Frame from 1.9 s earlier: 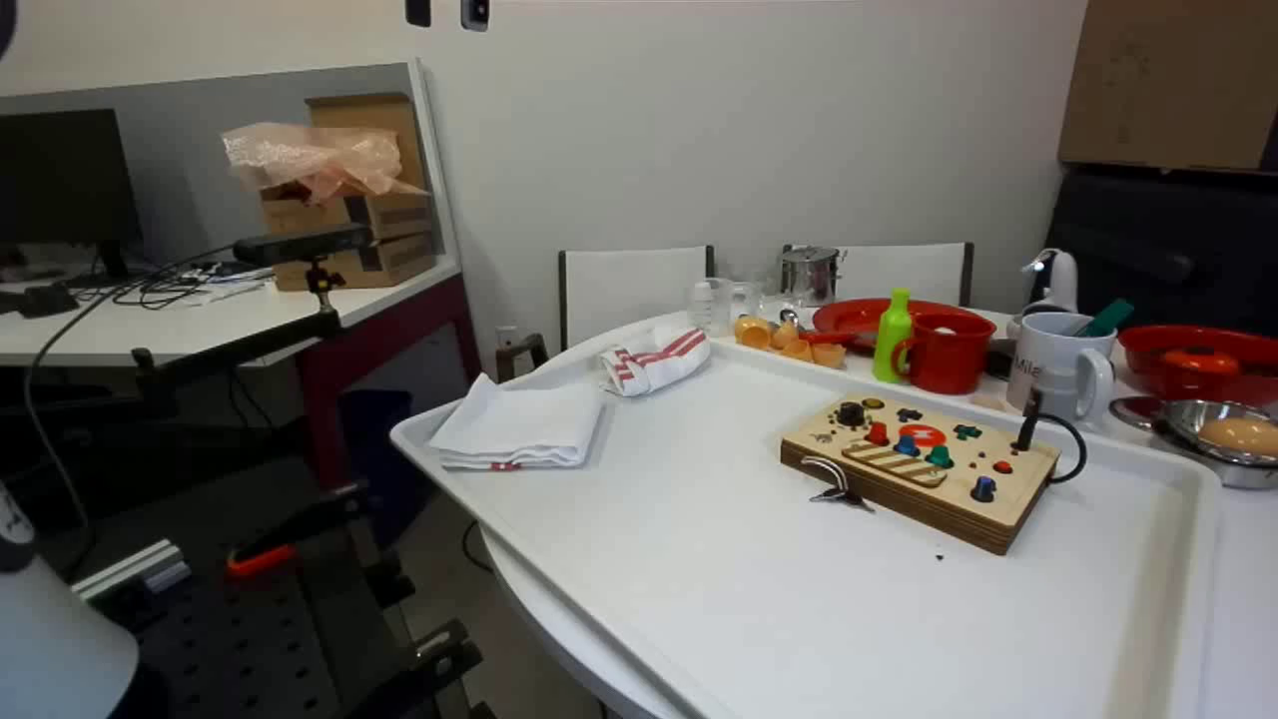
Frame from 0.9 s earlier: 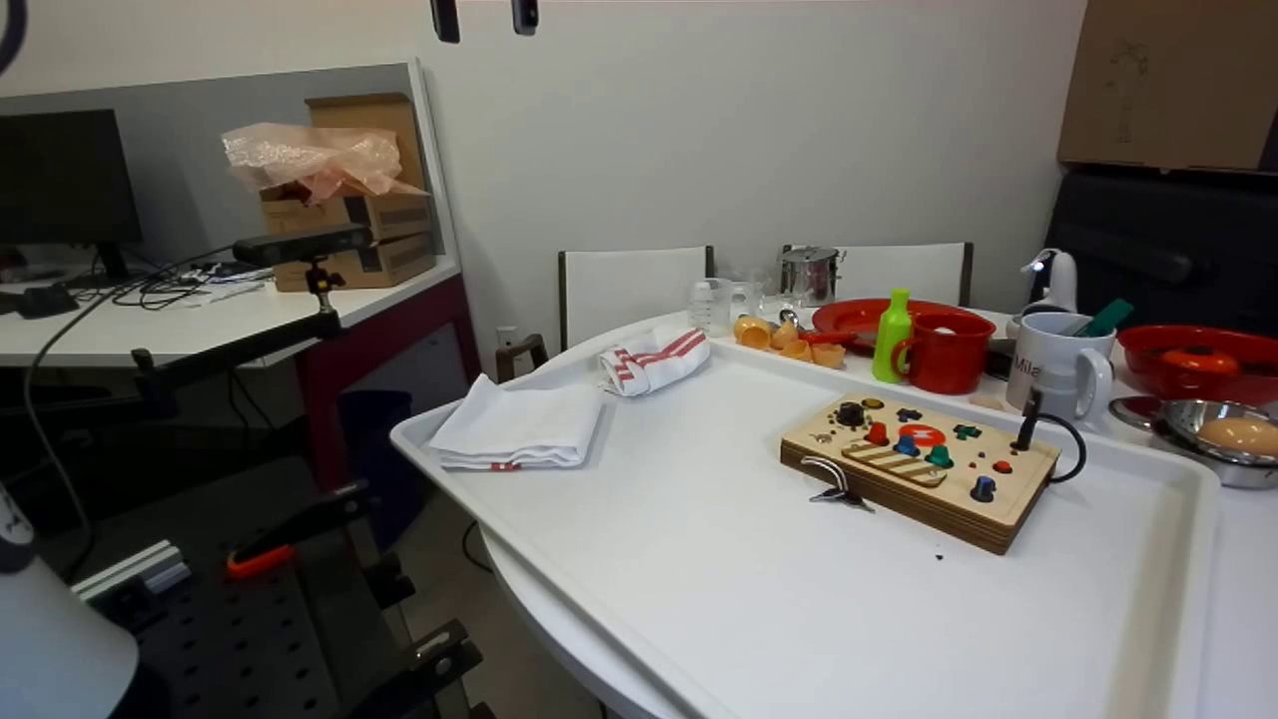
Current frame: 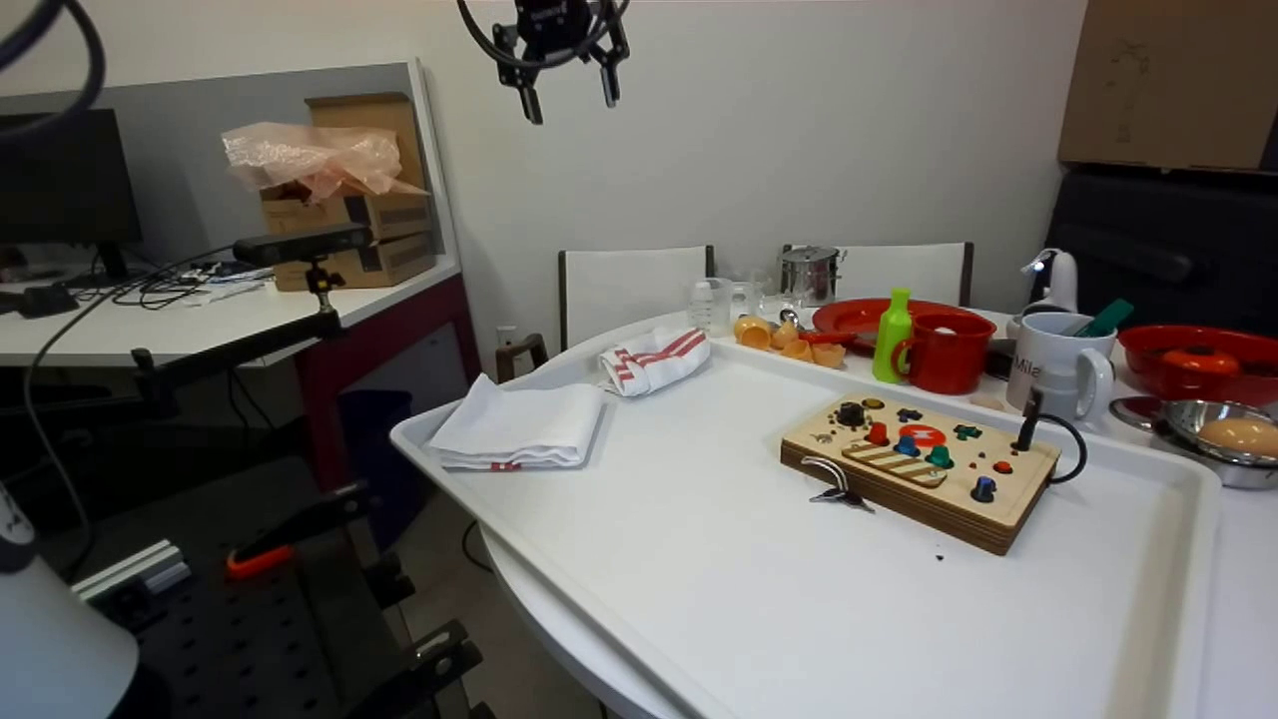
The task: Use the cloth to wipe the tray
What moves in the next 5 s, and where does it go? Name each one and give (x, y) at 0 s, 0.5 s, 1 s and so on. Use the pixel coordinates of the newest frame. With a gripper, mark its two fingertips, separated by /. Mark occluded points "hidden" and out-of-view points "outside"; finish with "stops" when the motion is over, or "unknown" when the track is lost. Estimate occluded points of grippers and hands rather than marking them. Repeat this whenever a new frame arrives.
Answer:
gripper: (612, 106)/(544, 124) (631, 122)/(565, 139) (630, 130)/(565, 146) (648, 185)/(588, 199) (677, 272)/(622, 280) (689, 310)/(635, 310) (677, 308)/(623, 308) (671, 319)/(618, 319) (679, 346)/(627, 345) (670, 366)/(639, 364) (661, 364)/(649, 364)

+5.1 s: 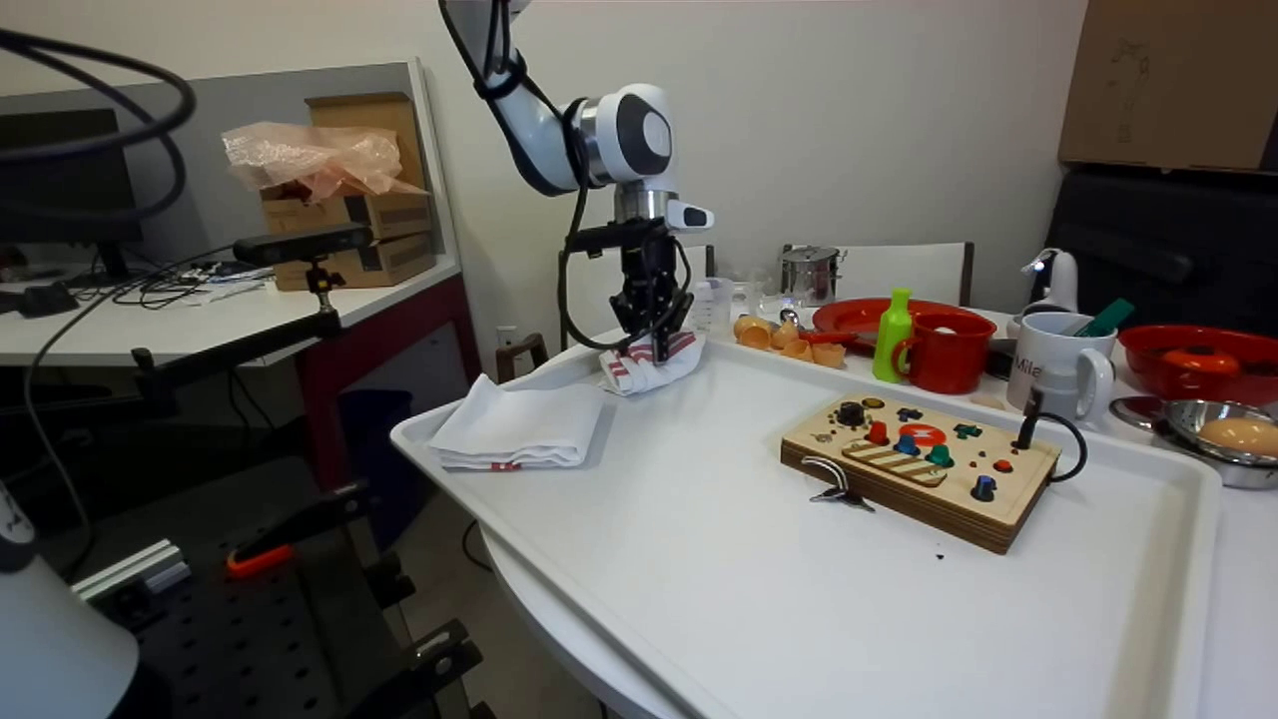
rolled white cloth with red stripes: (653, 362) (666, 367) (705, 382) (709, 399) (685, 417) (686, 418) (686, 419) (689, 431) (693, 447) (692, 459) (690, 476)
large white tray: (839, 513) (839, 513) (839, 513) (839, 513) (839, 515) (839, 516) (840, 517) (848, 526) (857, 537) stops
folded white towel: (517, 425) (517, 425) (517, 425) (517, 426) (515, 429) (514, 430) (514, 431) (510, 444) (503, 464) stops
gripper: (661, 364)/(649, 364) (673, 369)/(661, 369) (712, 386)/(701, 386) (717, 404)/(707, 403) (694, 421)/(685, 418) (694, 418)/(685, 416) (694, 420)/(685, 417) (699, 437)/(690, 433) (702, 461)/(694, 454) (700, 469)/(692, 462) (696, 485)/(689, 477)

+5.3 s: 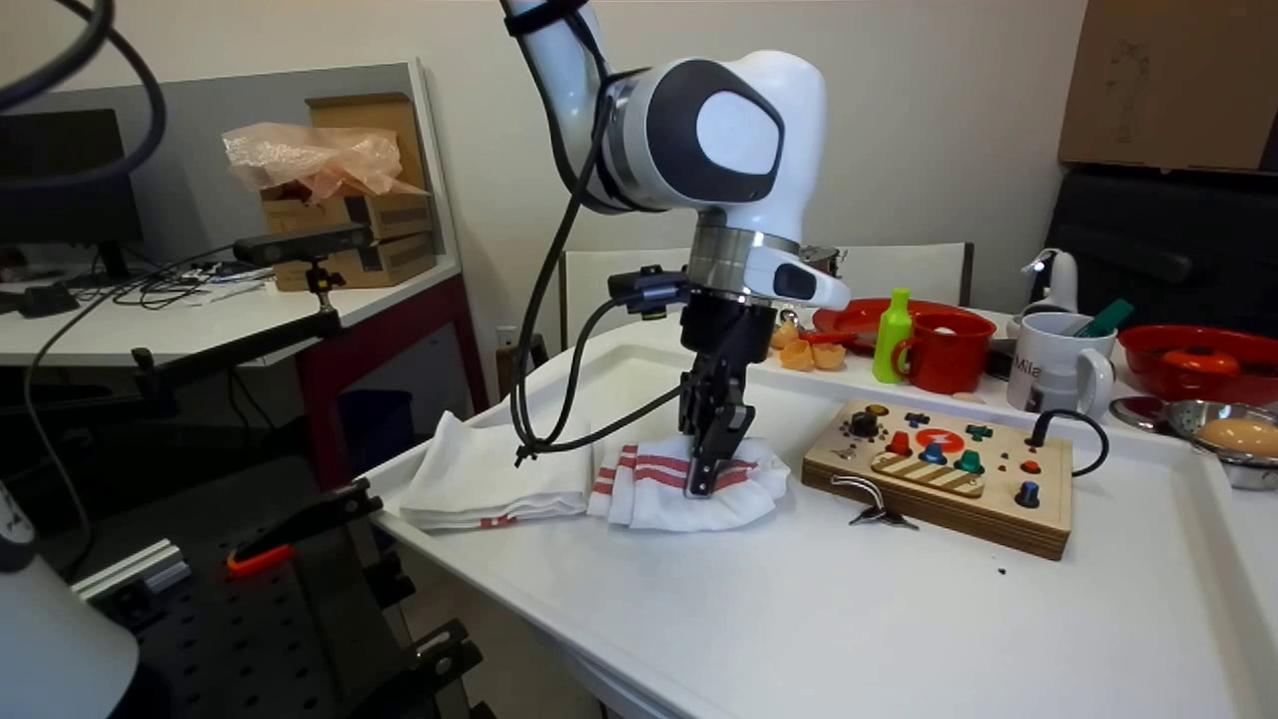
rolled white cloth with red stripes: (689, 485) (689, 499) (695, 527) (695, 534) (692, 533) (681, 494) (679, 470) (688, 448) (698, 425) (694, 405) (684, 386)
large white tray: (861, 543) (861, 543) (861, 543) (858, 540) (855, 535) (842, 509) stops
folded white towel: (499, 473) (499, 473) (499, 473) (501, 468) (505, 459) (526, 428) (534, 418) stops
wooden busy board with buttons: (939, 473) (939, 473) (939, 475) (936, 473) (934, 469) (925, 454) stops
gripper: (698, 498)/(692, 489) (699, 513)/(694, 502) (702, 542)/(698, 530) (708, 567)/(704, 554) (701, 550)/(696, 537) (689, 507)/(682, 496) (687, 483)/(678, 474) (690, 458)/(681, 450) (704, 431)/(693, 426) (717, 405)/(705, 402) (709, 383)/(697, 381)

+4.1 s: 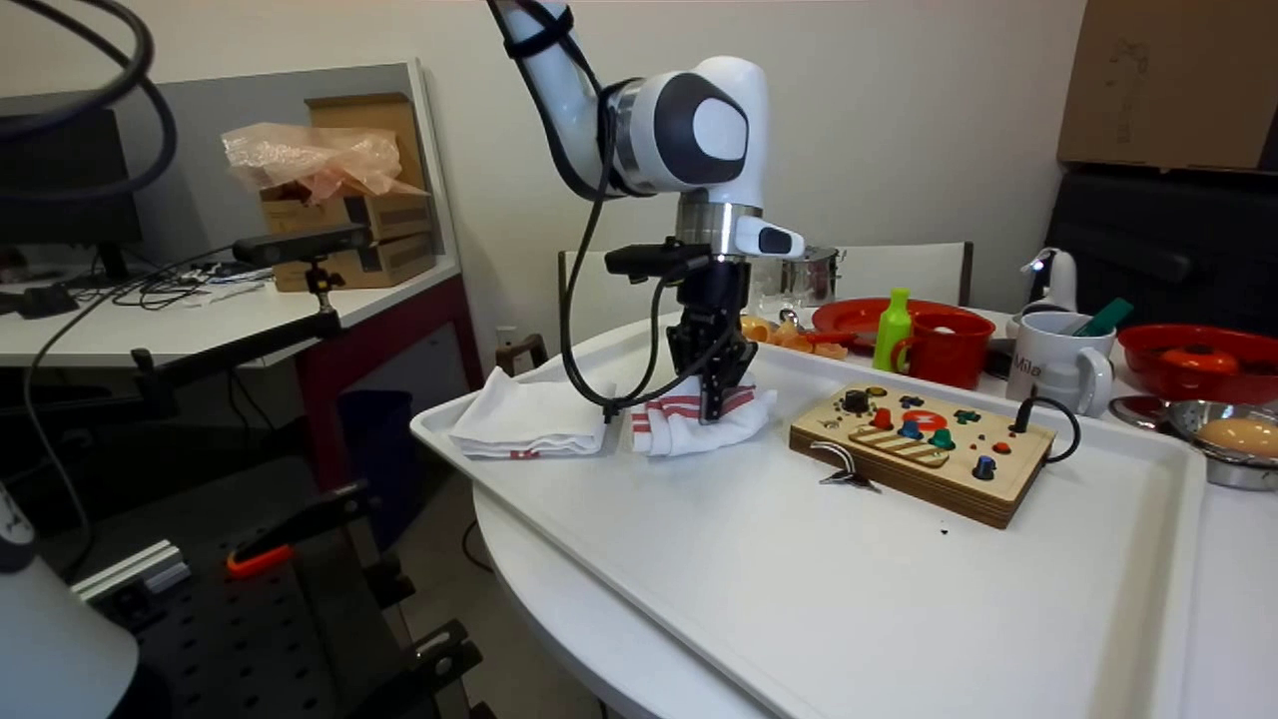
rolled white cloth with red stripes: (701, 419) (691, 400) (682, 381) (672, 363) (669, 357) (668, 360) (662, 359) (654, 354) (646, 350) (673, 358) (704, 367)
gripper: (709, 424)/(698, 419) (718, 398)/(706, 395) (703, 379)/(691, 377) (680, 360)/(668, 359) (675, 356)/(664, 356) (675, 358)/(664, 358) (658, 350)/(646, 349) (644, 331)/(633, 330) (648, 347)/(637, 347) (671, 353)/(659, 352) (709, 363)/(697, 363)

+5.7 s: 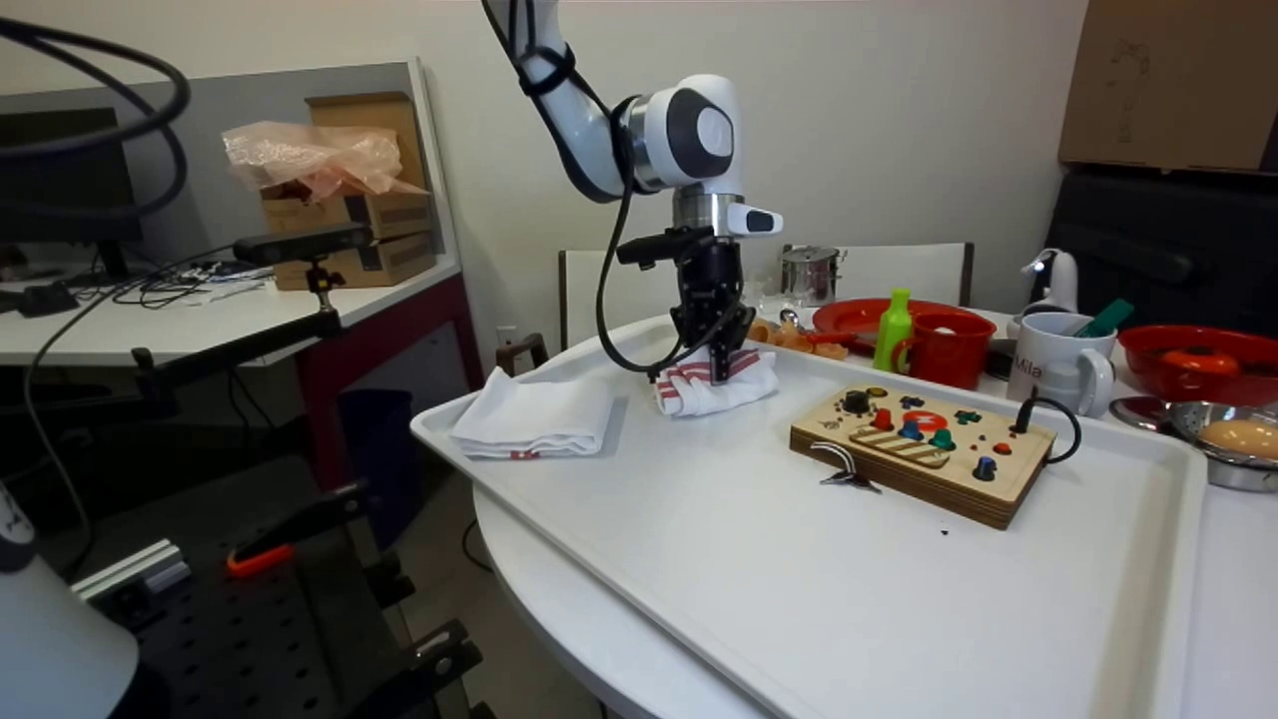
rolled white cloth with red stripes: (715, 383) (690, 382) (651, 365) (634, 354) (657, 361) (702, 374) (722, 384) (730, 392) (723, 397) (717, 402) (715, 389)
gripper: (720, 384)/(708, 382) (700, 385)/(689, 383) (655, 363)/(645, 361) (638, 356)/(628, 354) (662, 363)/(652, 361) (709, 375)/(699, 373) (730, 384)/(719, 380) (737, 404)/(727, 399) (725, 423)/(715, 418) (719, 410)/(708, 406) (720, 385)/(708, 382)

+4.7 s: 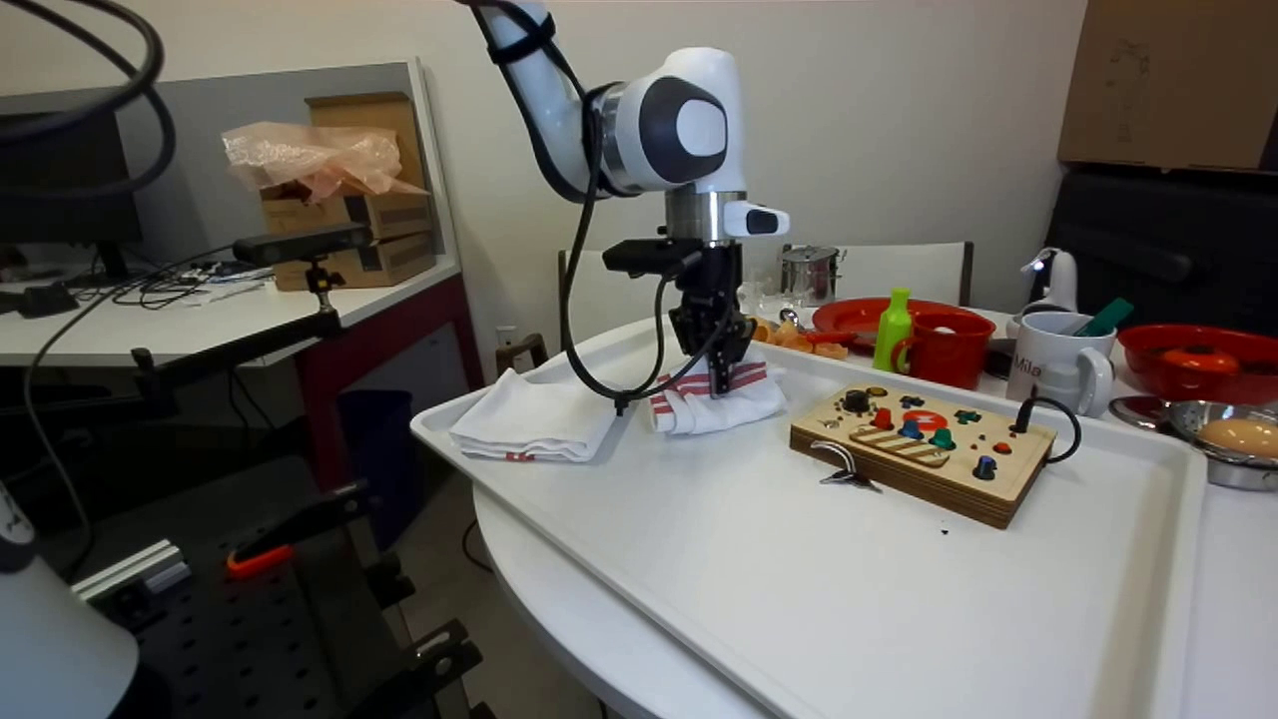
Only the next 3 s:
rolled white cloth with red stripes: (715, 399) (710, 379) (683, 355) (659, 346) stops
gripper: (720, 396)/(709, 392) (716, 378)/(705, 375) (687, 351)/(676, 349) (661, 341)/(650, 339) (664, 340)/(640, 338) (675, 329)/(630, 325) (678, 272)/(631, 274)

